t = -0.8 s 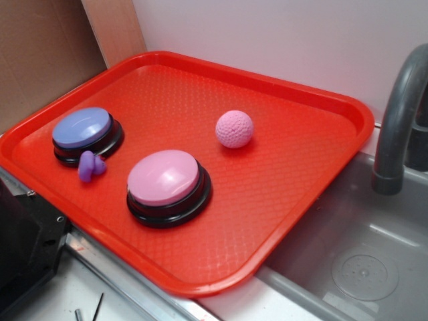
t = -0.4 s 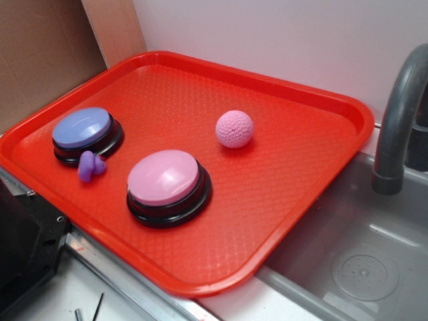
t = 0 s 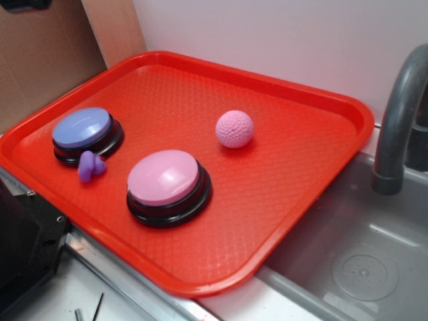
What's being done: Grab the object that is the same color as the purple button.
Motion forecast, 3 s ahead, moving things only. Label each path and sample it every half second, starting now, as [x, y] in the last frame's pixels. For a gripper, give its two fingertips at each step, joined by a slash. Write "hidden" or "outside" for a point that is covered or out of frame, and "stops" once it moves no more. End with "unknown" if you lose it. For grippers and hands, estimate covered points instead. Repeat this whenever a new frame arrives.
small purple rubber duck: [91, 166] [91, 166] [92, 166] [94, 165] [96, 164] [93, 150] [99, 103]
robot's right gripper: outside [10, 65]/[71, 54] [29, 127]/[86, 109] [56, 152]/[111, 139] [72, 173]/[125, 162] [81, 175]/[114, 165] [94, 119]/[126, 113]

